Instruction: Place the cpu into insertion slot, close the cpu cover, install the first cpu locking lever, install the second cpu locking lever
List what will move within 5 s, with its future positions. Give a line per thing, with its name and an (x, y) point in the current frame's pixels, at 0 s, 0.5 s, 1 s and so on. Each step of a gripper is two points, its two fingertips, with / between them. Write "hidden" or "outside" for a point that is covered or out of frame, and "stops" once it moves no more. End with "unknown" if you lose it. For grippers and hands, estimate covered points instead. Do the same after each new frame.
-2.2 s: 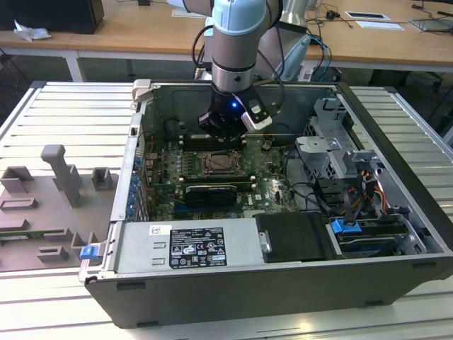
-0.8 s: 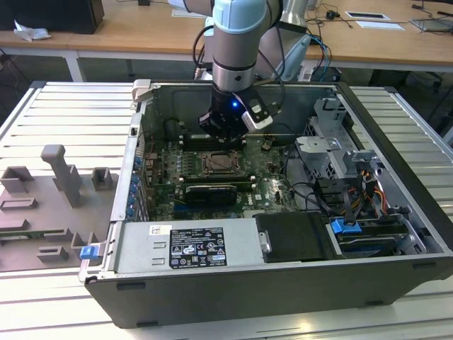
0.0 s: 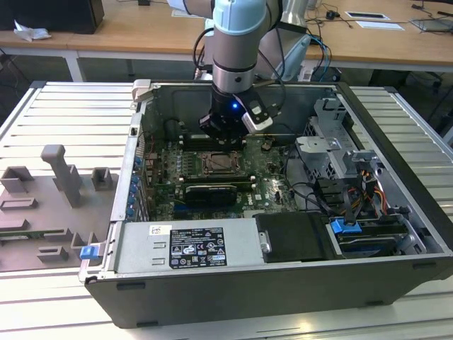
gripper: (226, 152)/(226, 152) (227, 147)/(226, 147) (227, 148)/(227, 148) (227, 148)/(227, 148) (227, 149)/(227, 149) (227, 150)/(227, 150) (227, 151)/(227, 151) (228, 152)/(227, 152) (228, 142)/(228, 142) (229, 138)/(229, 138) (230, 143)/(229, 143)

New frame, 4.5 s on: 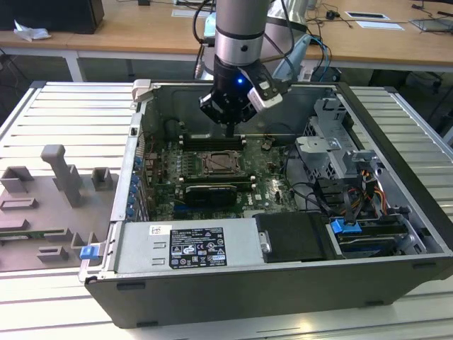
second metal cpu locking lever: (231, 166) (231, 166) (231, 166) (230, 166) (230, 167) (227, 168) (225, 170) (222, 172) (220, 174) stops
gripper: (229, 138)/(229, 138) (230, 143)/(229, 143) (229, 148)/(228, 148) (229, 156)/(229, 156) (228, 163)/(228, 163) (227, 167)/(226, 167) (216, 171)/(216, 171) (213, 174)/(213, 174) (209, 175)/(209, 175) (207, 175)/(207, 175) (204, 175)/(204, 175)

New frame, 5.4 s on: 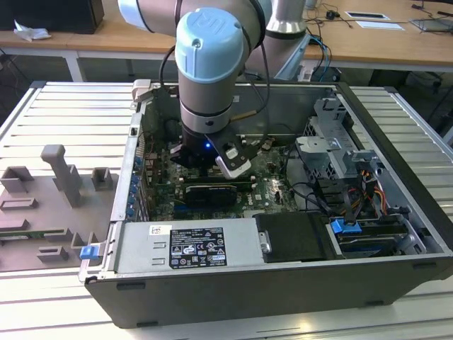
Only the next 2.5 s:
gripper: (203, 175)/(203, 175) (202, 174)/(202, 174) (201, 173)/(201, 173) (201, 171)/(201, 171) (201, 167)/(201, 167) (201, 165)/(200, 165)

